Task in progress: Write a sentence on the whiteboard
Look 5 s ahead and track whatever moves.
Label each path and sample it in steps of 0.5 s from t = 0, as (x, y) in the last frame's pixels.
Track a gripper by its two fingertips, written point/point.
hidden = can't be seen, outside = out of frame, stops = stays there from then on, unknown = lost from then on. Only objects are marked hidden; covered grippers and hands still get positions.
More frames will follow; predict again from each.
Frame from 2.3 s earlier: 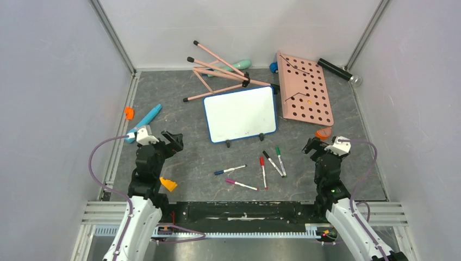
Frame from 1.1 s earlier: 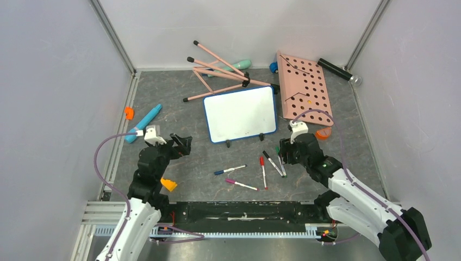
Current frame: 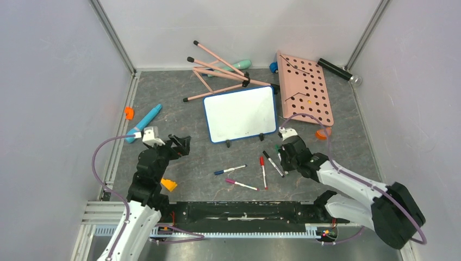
green marker with white barrel: (282, 163) (269, 151) (258, 140) (255, 140) (256, 149) (257, 156) (258, 153) (259, 142) (261, 135) stops
green marker cap: (278, 150) (266, 136) (255, 124) (253, 124) (249, 135) (248, 142) (247, 140) (246, 131) (244, 125) stops
robot's left gripper: (173, 140)/(189, 137) (215, 143)/(227, 143) (233, 142)/(242, 146) (243, 143)/(250, 148) (242, 131)/(250, 134) (243, 138)/(249, 138) (249, 141)/(249, 141) (248, 128)/(248, 128) (247, 123)/(247, 123) stops
robot's right gripper: (282, 162)/(282, 162) (266, 148)/(266, 148) (257, 142)/(257, 142) (254, 143)/(254, 143) (256, 153)/(256, 153) (256, 155)/(256, 155) (256, 155)/(256, 154) (253, 146)/(260, 140) (258, 134)/(259, 133) (255, 131)/(255, 130) (255, 130)/(255, 130)

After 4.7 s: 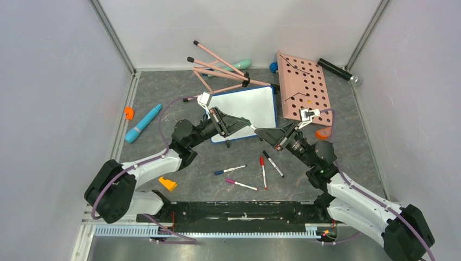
green marker with white barrel: (261, 133) (260, 134) (269, 136) (276, 144) (276, 148) (278, 148) (282, 143) (284, 142) (282, 138) (279, 134) (278, 133)
green marker cap: (246, 123) (243, 123) (217, 126) (201, 147) (204, 157) (206, 152) stops
robot's left gripper: (249, 121)/(249, 121) (249, 121)/(249, 121) (218, 119)/(218, 119) (202, 150)/(202, 150) (198, 160)/(206, 155) (192, 149)/(207, 143) (190, 131)/(206, 129) (179, 116)/(191, 112) (193, 100)/(199, 101) (200, 100)/(203, 102) (208, 102)/(209, 104)
robot's right gripper: (255, 130)/(255, 130) (256, 131)/(256, 131) (268, 137)/(268, 137) (273, 142)/(273, 142) (272, 146)/(273, 146) (274, 146)/(275, 146) (279, 141)/(279, 140) (280, 138)/(281, 138) (277, 132)/(277, 132) stops

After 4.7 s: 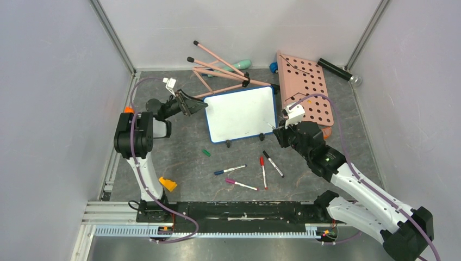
green marker with white barrel: (279, 134) (278, 133) (276, 132) (272, 131) (264, 124) (272, 128) (274, 134) (251, 124) (235, 116) (226, 112) (222, 110)
robot's left gripper: (205, 101)/(207, 104) (210, 102)/(210, 103) (215, 104)/(215, 104) (217, 106)/(217, 106) (217, 108)/(217, 108) (217, 108)/(217, 108) (217, 108)/(217, 108) (217, 108)/(217, 108) (217, 108)/(217, 109) stops
robot's right gripper: (275, 129)/(276, 129) (274, 129)/(275, 129) (273, 128)/(274, 127) (269, 127)/(270, 127) (259, 122)/(260, 122) (264, 129)/(265, 129) (269, 131)/(270, 131) (247, 121)/(248, 120) (226, 114)/(227, 113) (225, 112)/(226, 111) (222, 110)/(222, 109)

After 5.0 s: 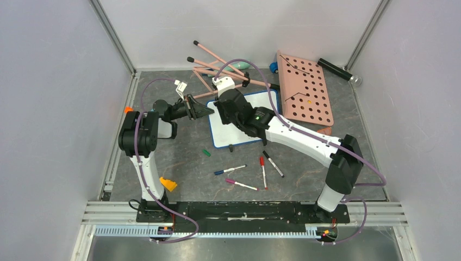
robot's right gripper: (222, 110)/(223, 110) (221, 108)/(222, 108) (221, 108)/(222, 108) (222, 107)/(223, 107) (219, 108)/(220, 108) (222, 113)/(223, 112) (225, 115)/(226, 114) (221, 120)/(222, 119) (224, 114)/(225, 114) (229, 112)/(230, 112) (227, 112)/(228, 111)

